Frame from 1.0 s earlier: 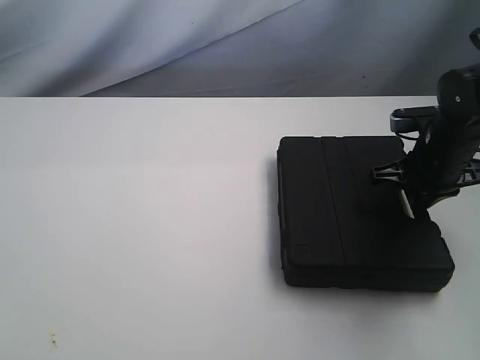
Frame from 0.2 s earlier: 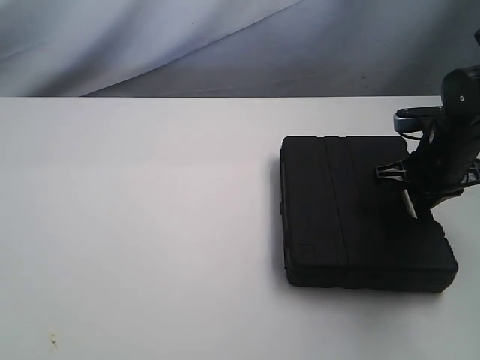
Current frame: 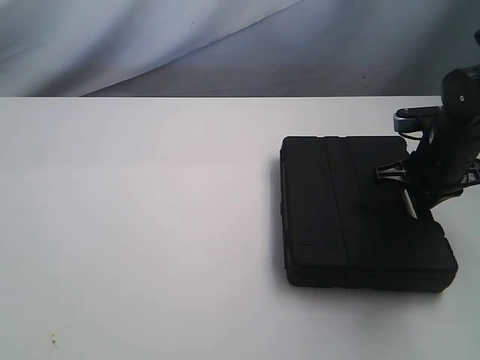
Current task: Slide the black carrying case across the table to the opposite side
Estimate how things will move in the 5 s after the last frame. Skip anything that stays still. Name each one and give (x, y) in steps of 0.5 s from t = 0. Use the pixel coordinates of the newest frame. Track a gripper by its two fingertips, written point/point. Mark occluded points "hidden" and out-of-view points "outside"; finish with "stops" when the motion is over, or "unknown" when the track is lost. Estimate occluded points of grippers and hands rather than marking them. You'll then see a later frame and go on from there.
robot's right gripper: (385, 207)/(394, 206) (383, 207)/(396, 206) (378, 201)/(404, 198) (383, 134)/(404, 133) (382, 70)/(382, 70) outside outside outside outside outside outside

